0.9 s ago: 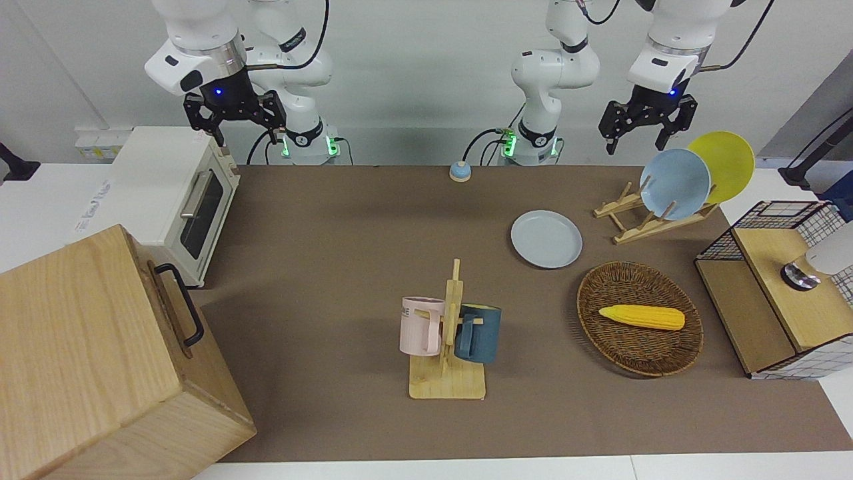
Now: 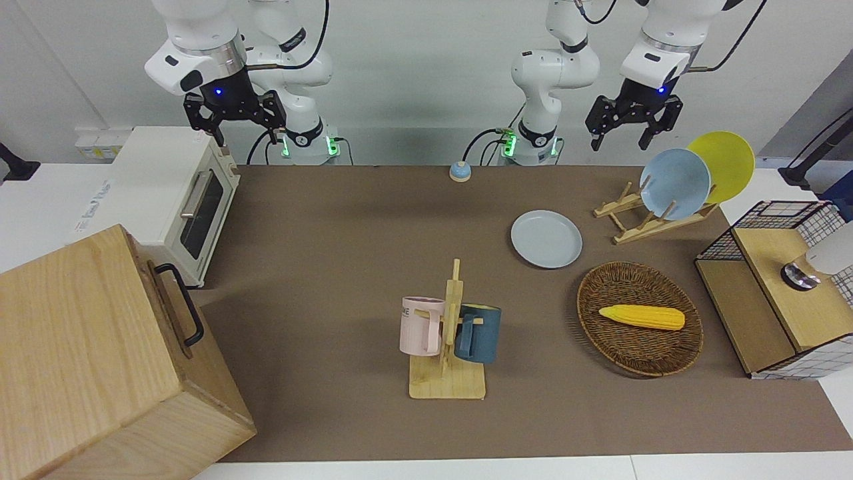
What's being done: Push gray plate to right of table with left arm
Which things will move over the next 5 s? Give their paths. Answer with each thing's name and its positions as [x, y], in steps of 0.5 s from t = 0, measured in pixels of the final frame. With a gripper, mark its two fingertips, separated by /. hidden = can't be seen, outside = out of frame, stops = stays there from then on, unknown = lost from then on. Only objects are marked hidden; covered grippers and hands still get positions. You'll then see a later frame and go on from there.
gray plate: [546, 239] [546, 239] [546, 239] [546, 239] [546, 239] [546, 239] [546, 239] [546, 239] [543, 239] [534, 239] [525, 240]
robot's left gripper: [596, 148]/[640, 146] [596, 145]/[638, 143] [593, 147]/[634, 145] [589, 149]/[629, 146] [586, 150]/[625, 146] [572, 183]/[607, 179] [562, 201]/[595, 196] [559, 219]/[590, 215] [567, 233]/[594, 230] [568, 236]/[582, 234] [565, 236]/[566, 236]

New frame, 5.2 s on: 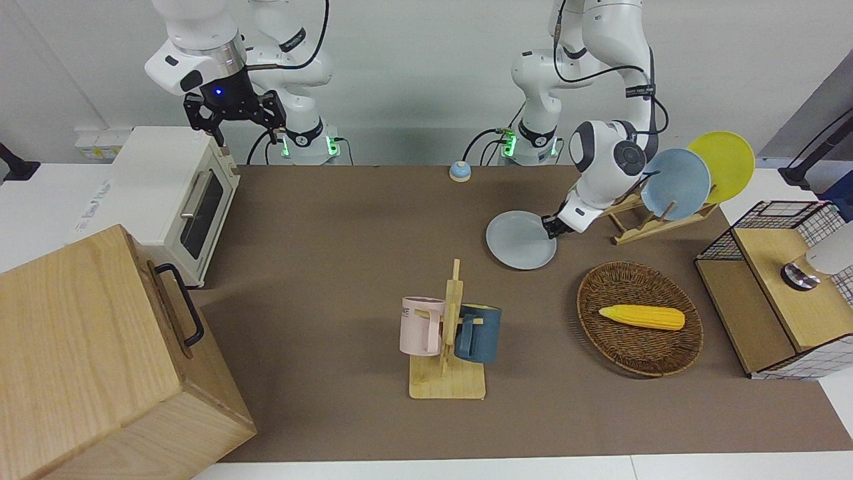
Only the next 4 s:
gray plate: [521, 240] [474, 236] [433, 236] [405, 234] [385, 232] stops
robot's left gripper: [550, 236]/[551, 236] [504, 232]/[505, 232] [461, 231]/[462, 231] [429, 227]/[430, 227] [415, 225]/[416, 225] [402, 226]/[417, 226] [426, 230]/[458, 229] [498, 215]/[532, 213] [548, 183]/[586, 176]

